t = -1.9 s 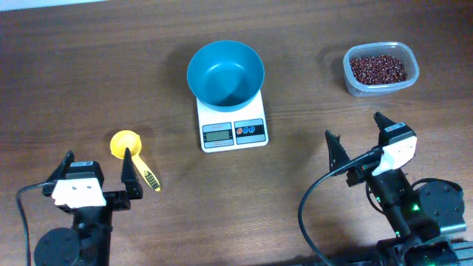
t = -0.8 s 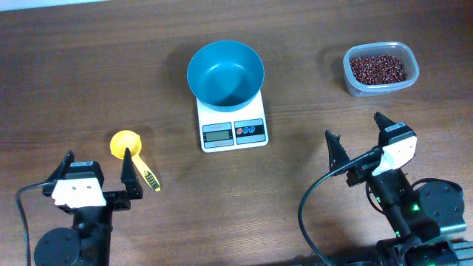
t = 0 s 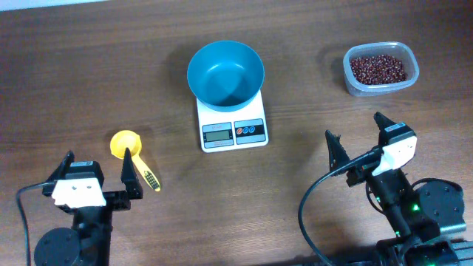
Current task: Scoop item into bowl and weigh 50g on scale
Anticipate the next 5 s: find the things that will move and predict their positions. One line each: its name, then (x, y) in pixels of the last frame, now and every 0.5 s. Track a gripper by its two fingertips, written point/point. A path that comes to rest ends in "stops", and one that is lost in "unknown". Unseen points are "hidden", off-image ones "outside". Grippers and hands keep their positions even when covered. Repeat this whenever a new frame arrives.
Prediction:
left gripper: (70, 151)/(127, 149) (70, 151)/(127, 149) (20, 181)/(81, 148) outside (77, 41)/(81, 85) (102, 107)/(102, 148) (129, 116)/(127, 148) (130, 133)/(92, 168) (133, 143)/(101, 171) (127, 147)/(116, 156) (126, 151)/(119, 159)

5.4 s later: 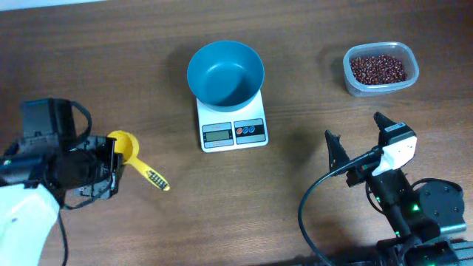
yellow measuring scoop: (133, 155) (151, 155) (153, 159) (154, 163) (172, 158) (190, 153) (205, 149) (230, 153) (338, 160) (412, 139) (413, 141)
left gripper: (124, 154)/(120, 162) (143, 157)/(146, 165) (145, 162)/(148, 169) (147, 167)/(151, 173) (165, 162)/(169, 169) (184, 157)/(188, 164) (198, 152)/(203, 163) (203, 137)/(202, 163) (222, 113)/(197, 140) (251, 133)/(250, 140) (250, 131)/(248, 136)
right gripper: (327, 132)/(377, 113) (318, 141)/(357, 126) (305, 155)/(327, 146) (291, 169)/(297, 166) (261, 164)/(266, 161) (230, 160)/(235, 157) (206, 157)/(210, 153) (235, 163)/(238, 159) (346, 179)/(350, 174) (417, 163)/(423, 157) (417, 164)/(424, 158)

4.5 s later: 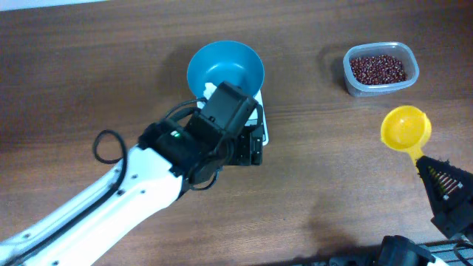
yellow measuring scoop: (412, 139) (413, 141) (414, 142) (415, 142) (402, 151) (385, 162) (384, 162) (402, 153) hidden (403, 83) (395, 77)
left gripper: (251, 133)/(250, 140) (250, 131)/(248, 136) (250, 130)/(248, 135) (246, 130)/(244, 136) (213, 139)/(209, 157) (174, 156)/(162, 193) (181, 179)/(152, 215) (189, 164)/(161, 196) stops
right gripper: (417, 163)/(423, 157) (417, 164)/(424, 158) (418, 164)/(425, 158) (419, 164)/(426, 158) (407, 171)/(413, 165) (390, 181)/(395, 175) (390, 180)/(395, 174) (405, 170)/(410, 164) (408, 123)/(412, 117) (402, 92)/(403, 86) (396, 80)/(395, 74)

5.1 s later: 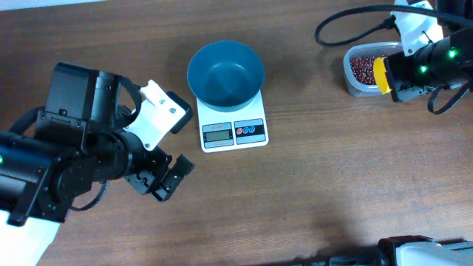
yellow measuring scoop: (393, 75) (365, 71) (337, 66) (344, 46) (344, 46) (344, 46) (344, 46) (344, 43) (344, 36) (350, 36) (369, 43)
left gripper: (189, 163)/(162, 195) (190, 157)/(163, 190) (191, 152)/(165, 184) (269, 146)/(256, 166) (256, 134)/(253, 138) (250, 132)/(247, 135) (247, 132)/(244, 135) (221, 126)/(215, 144) (176, 129)/(159, 168) (169, 149)/(139, 186) (171, 151)/(140, 188)
right gripper: (395, 78)/(393, 72) (368, 74)/(368, 69) (342, 70)/(343, 66) (350, 53)/(352, 48) (350, 53)/(352, 48) (350, 53)/(352, 48) (350, 53)/(352, 48) (350, 51)/(352, 45) (351, 45)/(352, 39) (355, 45)/(357, 39) (370, 53)/(370, 47)

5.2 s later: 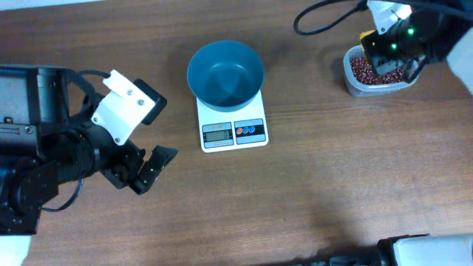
yellow measuring scoop: (377, 46) (402, 61) (398, 64) (385, 71) (381, 72) (379, 73) (377, 73) (375, 75) (383, 75) (389, 71) (392, 65)
right gripper: (375, 56)/(375, 50) (398, 71)/(401, 66) (393, 74)/(395, 69) (379, 79)/(379, 74) (378, 78)/(378, 72) (375, 78)/(375, 73) (373, 79)/(373, 75) (375, 84)/(375, 81) (386, 82)/(386, 78) (394, 78)/(394, 73) (397, 72)/(398, 68)

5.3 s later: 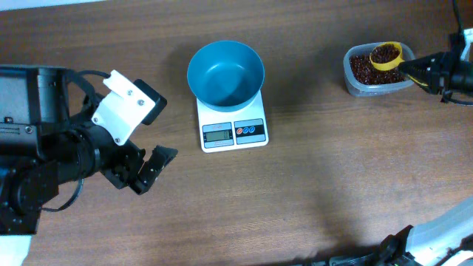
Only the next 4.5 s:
yellow measuring scoop: (393, 61) (394, 63) (386, 57) (341, 45) (279, 52) (262, 49) (247, 49) (236, 50) (239, 50) (242, 50)
right gripper: (399, 69)/(400, 65) (400, 71)/(400, 67) (393, 66)/(394, 61) (351, 55)/(352, 51) (293, 61)/(294, 56) (276, 59)/(277, 55) (260, 59)/(262, 54) (247, 60)/(249, 56) stops

